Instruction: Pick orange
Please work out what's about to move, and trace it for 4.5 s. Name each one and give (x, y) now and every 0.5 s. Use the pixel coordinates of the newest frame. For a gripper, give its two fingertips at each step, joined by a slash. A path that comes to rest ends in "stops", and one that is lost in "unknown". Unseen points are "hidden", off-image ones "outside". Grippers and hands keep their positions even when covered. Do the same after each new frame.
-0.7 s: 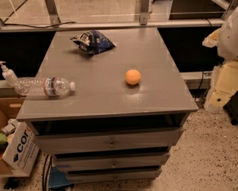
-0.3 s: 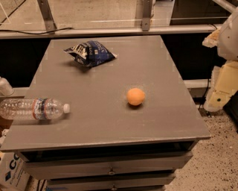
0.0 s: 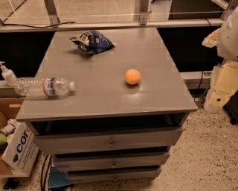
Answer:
orange: (133, 77) (133, 77) (133, 77) (133, 77) (133, 77) (133, 77) (133, 77) (133, 72) (133, 65) (133, 60)
robot gripper: (210, 109)/(203, 44) (209, 108)/(202, 43) (190, 107)/(185, 46) (162, 106)/(160, 50) (141, 102)/(144, 53) (128, 99)/(133, 56) (122, 94)/(128, 61) (126, 83)/(128, 64) (128, 74)/(129, 60) (128, 69)/(129, 54)

